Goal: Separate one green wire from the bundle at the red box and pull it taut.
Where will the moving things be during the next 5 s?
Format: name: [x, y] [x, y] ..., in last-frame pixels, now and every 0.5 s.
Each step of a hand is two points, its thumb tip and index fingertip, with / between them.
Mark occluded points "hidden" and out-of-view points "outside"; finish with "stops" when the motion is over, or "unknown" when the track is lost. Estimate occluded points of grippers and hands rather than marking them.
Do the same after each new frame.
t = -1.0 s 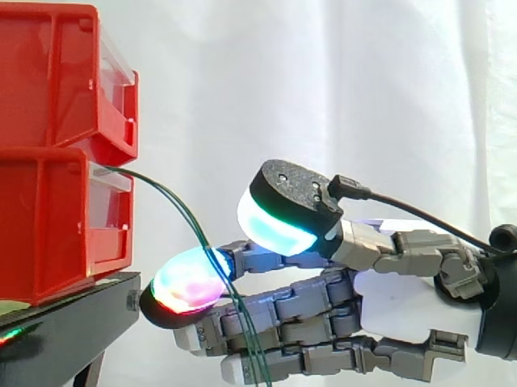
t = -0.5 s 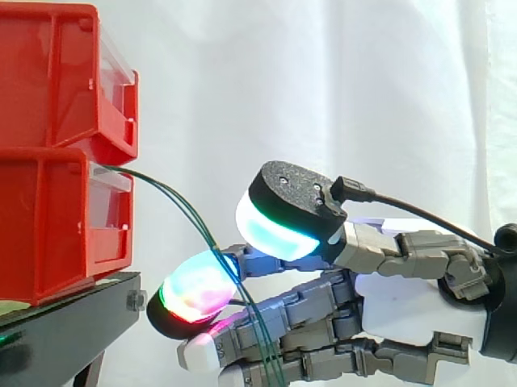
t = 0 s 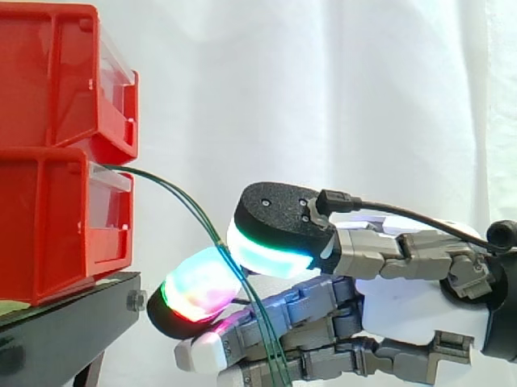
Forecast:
single green wire: [218, 246] [226, 243] [238, 241] [243, 237] [246, 233] [250, 230] [251, 230] [269, 220] [285, 209] [287, 204] [295, 207]
green wire bundle: [220, 243] [228, 240] [237, 238] [242, 235] [246, 231] [249, 229] [250, 227] [269, 218] [292, 211] [289, 212] [263, 219]
five-fingered robot hand: [242, 249]/[205, 268] [243, 239]/[209, 259] [245, 229]/[217, 252] [243, 213]/[219, 245] [240, 194]/[219, 237] [250, 229]/[232, 239] [253, 197]/[232, 238] [271, 201]/[249, 224] [274, 177]/[263, 213] [278, 186]/[266, 207] [282, 192]/[267, 210]

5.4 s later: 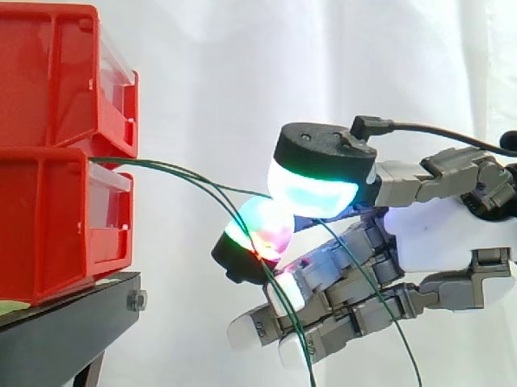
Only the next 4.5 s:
single green wire: [301, 209] [302, 209] [301, 210] [297, 207] [314, 202] [317, 222] stops
green wire bundle: [242, 224] [241, 225] [240, 226] [236, 224] [243, 219] [268, 210] [255, 211] [243, 215] stops
five-fingered robot hand: [285, 197]/[267, 212] [280, 190]/[267, 212] [277, 188]/[267, 212] [287, 192]/[277, 213] [308, 189]/[301, 210] [373, 227]/[367, 246] [388, 232]/[380, 251] stops

